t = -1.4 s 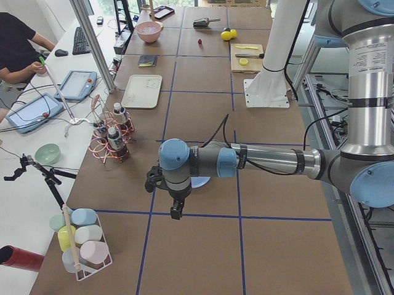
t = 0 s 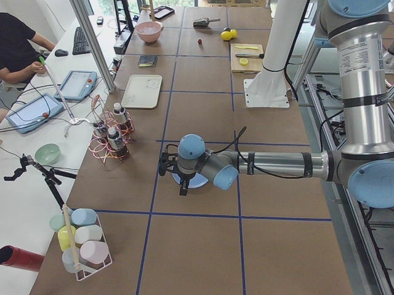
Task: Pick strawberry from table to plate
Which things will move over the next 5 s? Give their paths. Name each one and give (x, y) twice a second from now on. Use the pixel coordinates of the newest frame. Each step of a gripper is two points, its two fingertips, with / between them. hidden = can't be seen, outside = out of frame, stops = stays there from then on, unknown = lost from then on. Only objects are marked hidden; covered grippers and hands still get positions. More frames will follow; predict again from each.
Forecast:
blue plate: (191, 170) (191, 170) (191, 170) (191, 170) (185, 148) (178, 124) (173, 102) (187, 95) (201, 88) stops
robot's left gripper: (182, 191)/(185, 172) (192, 194)/(192, 176) (192, 195)/(193, 179) (192, 193)/(192, 183) (192, 187)/(192, 186) (188, 158)/(188, 157) (178, 113)/(178, 112) (200, 97)/(200, 97) (208, 98)/(208, 98) (203, 100)/(203, 99) (201, 102)/(198, 91)

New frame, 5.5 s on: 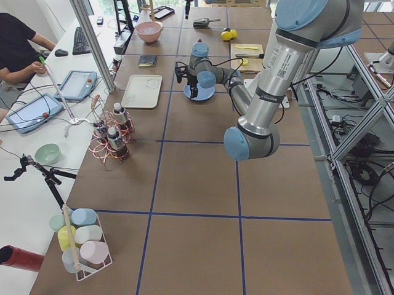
red strawberry: (199, 42) hidden hidden hidden hidden (199, 43) (196, 50) (194, 58) (195, 69) (197, 81) (198, 90)
robot's left gripper: (192, 98)/(189, 86) (183, 95)/(181, 83) (182, 95)/(180, 82) (182, 95)/(180, 82) (181, 94)/(179, 81) (172, 94)/(170, 81) (160, 106)/(161, 94) (154, 131)/(159, 119) (151, 155)/(159, 142) (148, 166)/(157, 153) (147, 167)/(157, 154)
robot's right gripper: (187, 20)/(188, 16) (192, 35)/(193, 30) (198, 43)/(198, 37) (198, 45)/(199, 41) (199, 44)/(199, 42) (198, 42)/(198, 40) (190, 46)/(191, 44) (194, 62)/(195, 60) (194, 81)/(195, 78) (196, 91)/(196, 88) (196, 92)/(197, 88)

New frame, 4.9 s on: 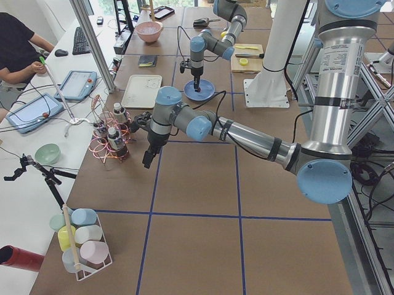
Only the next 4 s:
robot's left gripper: (147, 167)/(157, 154) (149, 171)/(158, 157) (157, 183)/(166, 167) (162, 206)/(172, 187) (166, 215)/(174, 194) (168, 218)/(176, 196) (175, 222)/(182, 201) (178, 224)/(184, 202) (179, 224)/(185, 201)
robot's right gripper: (196, 92)/(197, 88) (192, 83)/(194, 75) (183, 47)/(185, 41) (185, 22)/(184, 17) (195, 11)/(193, 7) (200, 6)/(198, 2) stops

